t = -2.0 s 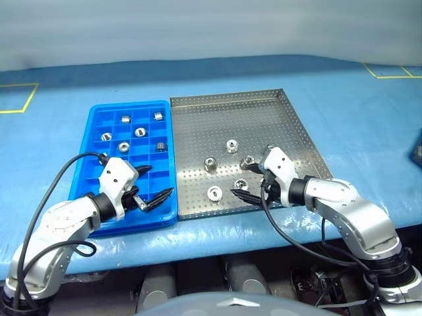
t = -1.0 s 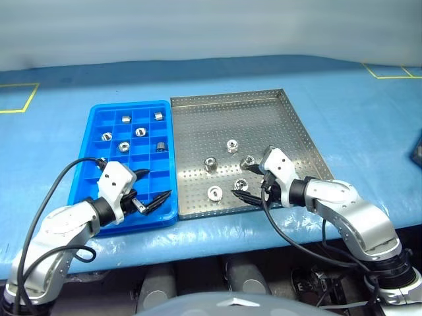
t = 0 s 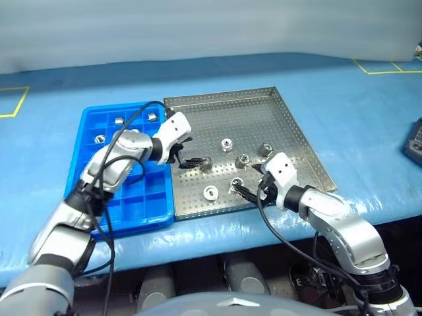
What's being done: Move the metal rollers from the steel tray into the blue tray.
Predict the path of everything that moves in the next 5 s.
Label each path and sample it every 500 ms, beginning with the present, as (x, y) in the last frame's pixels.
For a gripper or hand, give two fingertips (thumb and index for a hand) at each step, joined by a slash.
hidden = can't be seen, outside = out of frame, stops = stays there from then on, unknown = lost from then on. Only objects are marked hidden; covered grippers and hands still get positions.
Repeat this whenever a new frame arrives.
metal roller: (206, 164) (196, 163) (187, 155) (168, 144) (141, 149) (115, 155) hidden hidden (88, 173) stops
metal roller: (210, 193) (203, 193) (201, 193) (201, 193) hidden hidden (217, 192) (214, 193) (208, 193) (206, 193) (190, 179)
metal roller: (237, 184) (228, 183) (226, 183) (226, 183) hidden hidden hidden (240, 185) (234, 184) stops
metal roller: (242, 161) (233, 159) (231, 159) (234, 159) (242, 161) (249, 163) (250, 163) (246, 162) (239, 160) stops
metal roller: (227, 145) (217, 144) (215, 144) (218, 145) (226, 145) (234, 146) (235, 147) (231, 146) (224, 145) stops
metal roller: (265, 149) (255, 147) (253, 146) (256, 147) (265, 150) (273, 153) (275, 153) hidden (262, 149) stops
left gripper: (192, 139)/(205, 161) (196, 149)/(205, 167) (186, 147)/(193, 161) (164, 138)/(174, 149) (137, 145)/(149, 152) (111, 151)/(125, 155) (116, 143)/(145, 152) (170, 139)/(190, 161) (202, 167)/(211, 195) (208, 179)/(211, 203) (189, 172)/(195, 185)
right gripper: (232, 184)/(252, 166) (231, 184)/(252, 166) (227, 181)/(248, 163) (217, 179)/(236, 159) (203, 182)/(220, 159) (189, 185)/(205, 160) (201, 183)/(216, 159) (230, 180)/(249, 160) (232, 183)/(253, 164) (225, 184)/(246, 165) (213, 184)/(233, 163)

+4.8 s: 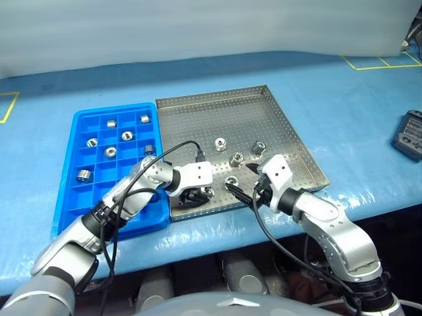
metal roller: (84, 175) (90, 171) (98, 167) (105, 163) (102, 165) (90, 172) (76, 181) (72, 184) (77, 181) (91, 172) (108, 163)
metal roller: (206, 192) (165, 160) (132, 154) (122, 176) hidden (104, 199) (98, 203) (95, 205) hidden hidden hidden
metal roller: (231, 183) hidden hidden hidden (244, 186) (235, 184) (226, 182) (224, 181) (201, 155) (156, 147) (126, 177)
metal roller: (236, 159) (242, 161) (249, 162) (255, 164) hidden (235, 159) (230, 159) (227, 158) (230, 159) hidden hidden
metal roller: (220, 144) (226, 145) (234, 146) (240, 147) (239, 147) (226, 145) (213, 144) (210, 144) (214, 144) (227, 145) (241, 148)
metal roller: (259, 147) (265, 150) (273, 152) (280, 155) (279, 154) (265, 150) (252, 146) (248, 145) (252, 146) (265, 151) (281, 156)
left gripper: (208, 184)/(210, 199) (161, 154)/(173, 162) (123, 150)/(142, 153) (109, 167)/(134, 172) (133, 147)/(165, 159) (189, 148)/(209, 170) (216, 165)/(227, 191) (222, 172)/(228, 191) (197, 148)/(207, 160) (149, 142)/(165, 149) (119, 172)/(135, 176)
right gripper: (225, 184)/(245, 165) (196, 185)/(214, 161) (175, 192)/(189, 163) (173, 200)/(184, 169) (197, 193)/(211, 167) (227, 187)/(246, 167) (233, 188)/(254, 169) (231, 187)/(253, 168) (216, 184)/(236, 164) (191, 188)/(206, 162) (172, 204)/(182, 173)

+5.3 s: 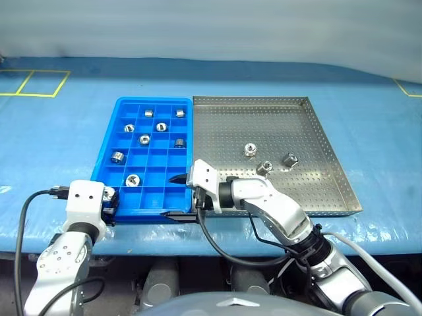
metal roller: (118, 157) (111, 160) (100, 166) (96, 169) (96, 169) (105, 163) (123, 155) (128, 153) (116, 158) (104, 164) (103, 165)
metal roller: (133, 181) (128, 183) (119, 188) (115, 190) (115, 190) hidden (139, 178) (142, 176) (137, 178) hidden hidden
metal roller: (108, 194) hidden (96, 207) (93, 209) (92, 210) (102, 203) hidden (122, 190) hidden (100, 204) (99, 206)
metal roller: (264, 168) (260, 167) hidden (245, 165) (245, 165) (185, 142) (163, 146) (167, 157) (154, 160) (144, 163) (143, 164)
metal roller: (250, 150) (244, 149) (234, 148) (231, 146) (230, 145) (240, 147) (257, 152) (260, 153) (255, 150) (236, 147) (223, 153)
metal roller: (290, 160) (284, 157) (274, 153) (270, 151) (270, 151) (280, 155) (297, 163) (301, 165) (290, 160) (279, 155) (277, 154)
left gripper: (100, 190)/(117, 193) (117, 165)/(151, 173) (172, 150)/(200, 167) (192, 164)/(216, 187) (193, 168)/(217, 191) (145, 159)/(176, 170) (112, 173)/(149, 178) (116, 173)/(153, 178) (138, 159)/(171, 168) (148, 156)/(179, 166) (150, 157)/(180, 168)
right gripper: (160, 214)/(168, 180) (179, 191)/(192, 165) (221, 144)/(241, 136) (229, 158)/(251, 151) (235, 161)/(251, 155) (177, 147)/(193, 136) (155, 152)/(169, 137) (160, 152)/(179, 133) (197, 129)/(218, 120) (220, 139)/(240, 132) (222, 147)/(243, 139)
gloved human hand: outside outside outside outside outside outside outside outside outside (306, 181)/(296, 174) (228, 154)/(216, 149)

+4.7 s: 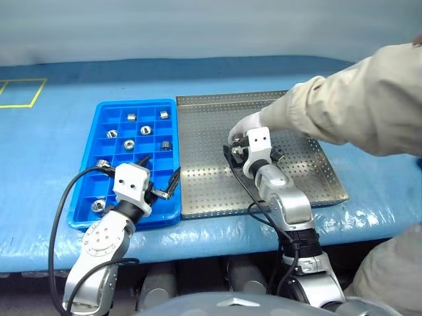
metal roller: (102, 165) (103, 165) (104, 165) (105, 163) (107, 162) (109, 161) (119, 157) (123, 155) (118, 158) (107, 163) (103, 165)
metal roller: (98, 206) (99, 206) (99, 205) (101, 204) (103, 203) (104, 201) hidden (119, 192) (112, 196) (103, 203) (100, 205)
metal roller: (142, 164) (143, 163) (143, 163) (145, 163) (147, 162) (148, 161) (157, 159) (161, 158) (156, 160) (147, 162) (143, 164)
metal roller: (236, 147) (215, 156) (205, 161) (203, 157) (201, 144) (198, 131) (175, 155) (180, 172) (179, 176) (172, 178) (169, 179)
metal roller: (276, 154) (277, 155) (278, 155) (280, 155) (282, 156) (284, 157) (294, 161) (298, 163) (292, 160) hidden hidden
left gripper: (150, 156)/(180, 167) (150, 157)/(180, 168) (150, 157)/(181, 169) (151, 161)/(182, 172) (151, 165)/(182, 176) (150, 170)/(181, 180) (141, 177)/(172, 186) (140, 178)/(172, 189) (148, 174)/(179, 186) (156, 170)/(186, 183) (159, 169)/(189, 182)
right gripper: (224, 145)/(244, 138) (222, 147)/(242, 139) (213, 147)/(233, 138) (197, 143)/(217, 135) (192, 138)/(211, 130) (187, 133)/(206, 126) (166, 160)/(182, 149) (165, 176)/(181, 159) (200, 152)/(219, 140) (247, 142)/(266, 135) (261, 148)/(280, 141)
gloved human hand: (241, 147)/(230, 143) (219, 159)/(207, 152) (300, 185)/(292, 176) (393, 246)/(390, 236) (391, 273)/(387, 263) (389, 300)/(383, 290) (398, 302)/(392, 295) (400, 299)/(394, 293) (382, 209)/(375, 203) (319, 146)/(312, 139) (263, 156)/(252, 148)

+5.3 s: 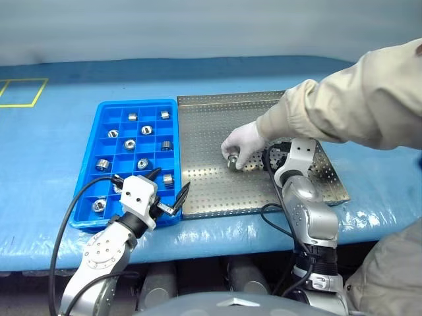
metal roller: (102, 165) (103, 165) (105, 163) (105, 163) (106, 163) (114, 159) (127, 153) (130, 152) (128, 153) hidden (91, 172)
metal roller: (120, 188) (121, 187) (123, 186) (123, 186) (123, 185) (130, 182) (142, 177) (144, 176) (142, 176) hidden (111, 193)
metal roller: (99, 205) (99, 205) (101, 204) (101, 204) (101, 204) (109, 199) (120, 191) (123, 190) (121, 190) hidden hidden
metal roller: (142, 164) (143, 164) (145, 163) (145, 163) (146, 163) (152, 161) (164, 157) (167, 156) (160, 158) (143, 163) hidden
metal roller: (168, 180) (168, 180) (169, 179) (169, 179) (170, 179) (176, 177) (185, 175) hidden hidden (166, 180) (158, 182)
metal roller: (233, 161) (233, 167) (235, 169) (235, 169) (228, 157) (198, 143) (166, 165) (163, 190) (156, 202) (139, 210) (132, 214)
left gripper: (160, 169)/(190, 182) (160, 168)/(190, 182) (160, 168)/(190, 182) (159, 171)/(188, 184) (157, 173)/(186, 185) (140, 179)/(172, 187) (119, 192)/(155, 196) (122, 193)/(158, 198) (128, 174)/(162, 183) (137, 149)/(167, 162) (147, 152)/(176, 166)
right gripper: (263, 151)/(282, 143) (254, 150)/(273, 143) (220, 150)/(244, 145) (219, 170)/(240, 161) (215, 156)/(234, 150) (184, 146)/(204, 136) (154, 171)/(173, 156) (157, 189)/(175, 171) (169, 179)/(191, 160) (209, 163)/(231, 149) (220, 175)/(241, 160)
gloved human hand: (239, 167)/(226, 157) (277, 149)/(271, 142) (402, 259)/(394, 242) outside outside outside outside outside outside outside (348, 189)/(342, 181)

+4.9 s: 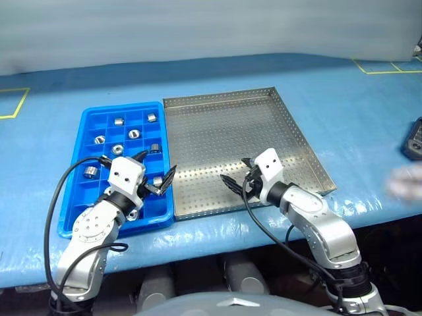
metal roller: (91, 172) (92, 171) (93, 171) (96, 170) (96, 170) (96, 170) (96, 170) (95, 170) (100, 167) (112, 161) (118, 157)
metal roller: (111, 193) (111, 193) hidden hidden hidden hidden hidden hidden hidden (129, 183) (134, 180)
metal roller: hidden (90, 212) (91, 211) (92, 210) (92, 210) (92, 210) (92, 210) (92, 210) (92, 211) hidden (113, 194)
metal roller: hidden hidden hidden (136, 166) (136, 166) (136, 166) (136, 166) (136, 166) (140, 165) (151, 161) (156, 159)
metal roller: (158, 182) (159, 181) (158, 180) (157, 178) (227, 155) (230, 158) (232, 160) (230, 156) (202, 146) (169, 152) (169, 163)
metal roller: (132, 214) (133, 213) (134, 213) (135, 212) (135, 212) (135, 212) (135, 212) (135, 212) (138, 210) (148, 205) (152, 203)
left gripper: (148, 151)/(176, 165) (146, 157)/(174, 171) (145, 158)/(173, 172) (143, 160)/(171, 174) (143, 161)/(171, 174) (144, 161)/(172, 174) (144, 161)/(173, 174) (143, 162)/(172, 175) (137, 167)/(167, 178) (124, 177)/(156, 185) (116, 182)/(149, 189)
right gripper: (220, 175)/(241, 159) (218, 176)/(238, 161) (218, 177)/(238, 161) (217, 178)/(237, 161) (216, 179)/(236, 162) (216, 165)/(236, 154) (217, 154)/(235, 147) (222, 154)/(237, 149) (194, 151)/(209, 142) (162, 159)/(177, 147) (163, 171)/(177, 158)
gloved human hand: (394, 194)/(388, 184) (164, 168)/(157, 165) (159, 178)/(151, 173) (157, 181)/(149, 172) (234, 160)/(222, 149) outside outside outside outside outside outside

